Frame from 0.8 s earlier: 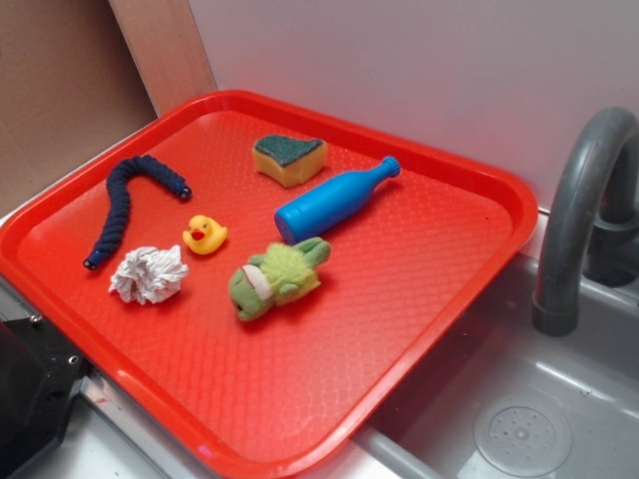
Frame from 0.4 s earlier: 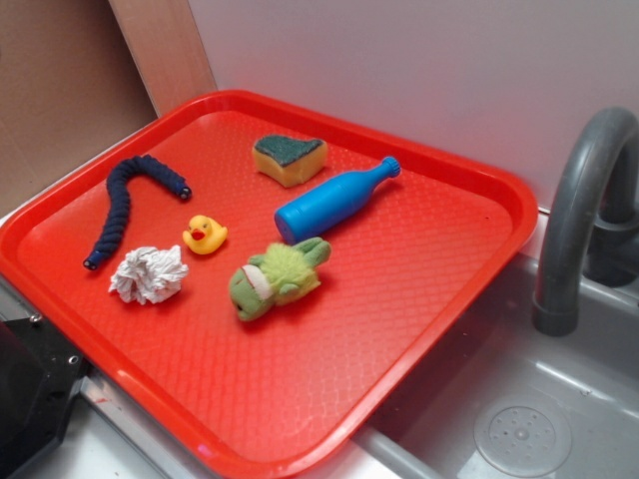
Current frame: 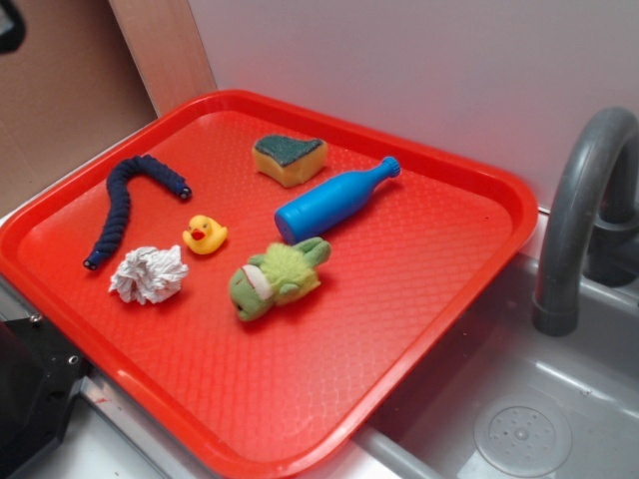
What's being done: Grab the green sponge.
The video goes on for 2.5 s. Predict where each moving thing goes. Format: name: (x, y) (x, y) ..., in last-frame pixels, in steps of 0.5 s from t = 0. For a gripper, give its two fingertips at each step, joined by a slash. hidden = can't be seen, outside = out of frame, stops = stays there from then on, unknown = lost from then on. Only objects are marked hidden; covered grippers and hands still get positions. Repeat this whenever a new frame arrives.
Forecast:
black robot gripper: outside (92, 40)/(124, 5) (156, 98)/(193, 55) (224, 164)/(266, 112) (246, 192)/(286, 140) (263, 194)/(299, 145)

